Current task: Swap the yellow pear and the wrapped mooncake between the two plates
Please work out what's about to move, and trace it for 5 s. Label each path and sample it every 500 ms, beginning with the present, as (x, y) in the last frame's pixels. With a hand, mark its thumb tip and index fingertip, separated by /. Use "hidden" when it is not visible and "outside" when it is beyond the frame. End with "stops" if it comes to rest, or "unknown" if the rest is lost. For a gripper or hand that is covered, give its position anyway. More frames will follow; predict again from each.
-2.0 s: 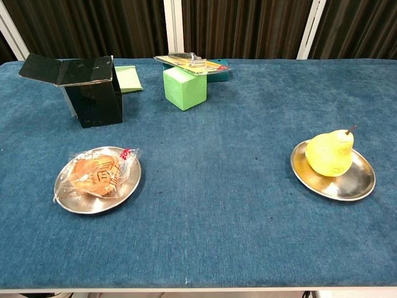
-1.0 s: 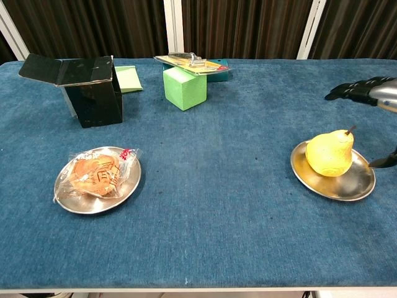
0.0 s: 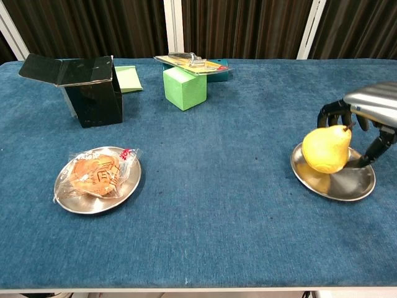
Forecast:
yellow pear: (326, 149) (257, 111) (220, 123) (205, 128) stops
wrapped mooncake: (96, 174) (96, 174) (96, 174) (96, 174) (96, 174) (95, 175) (96, 174) (126, 168) (217, 190) (230, 201) (230, 201)
left robot hand: outside outside outside outside (35, 197)/(59, 127) (93, 203)/(123, 141) (104, 196)/(124, 154) (141, 183)/(150, 150) (234, 210)/(246, 166) (250, 217)/(277, 139) (221, 147)/(236, 82)
right robot hand: (344, 166)/(319, 129) (275, 129)/(256, 89) (239, 140)/(214, 88) (281, 138)/(252, 68) (374, 143)/(347, 48) outside outside outside outside outside outside

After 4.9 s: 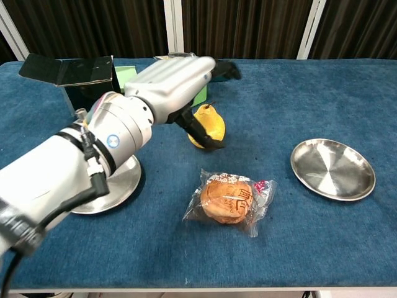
yellow pear: (206, 127) (206, 127) (205, 128) (179, 123) (91, 150) (93, 168) (91, 173) stops
wrapped mooncake: (230, 201) (230, 201) (230, 201) (230, 201) (230, 201) (230, 201) (230, 201) (229, 201) (222, 197) (234, 185) (334, 123)
left robot hand: (225, 146)/(240, 78) (207, 151)/(218, 98) (212, 151)/(215, 110) (185, 150)/(193, 105) (94, 178)/(112, 134) (84, 192)/(104, 146) (32, 175)/(52, 114) (0, 165)/(21, 96) outside outside outside
right robot hand: outside outside outside outside outside outside outside (332, 212)/(280, 130) (231, 233)/(189, 161) (238, 209)/(210, 169) (336, 147)/(310, 109)

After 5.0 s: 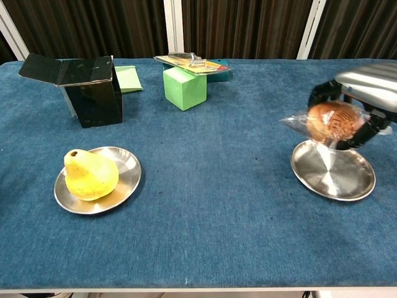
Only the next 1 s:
wrapped mooncake: (334, 123) (336, 149) (337, 160)
right robot hand: (336, 147)/(310, 109) (353, 177)/(310, 117) outside

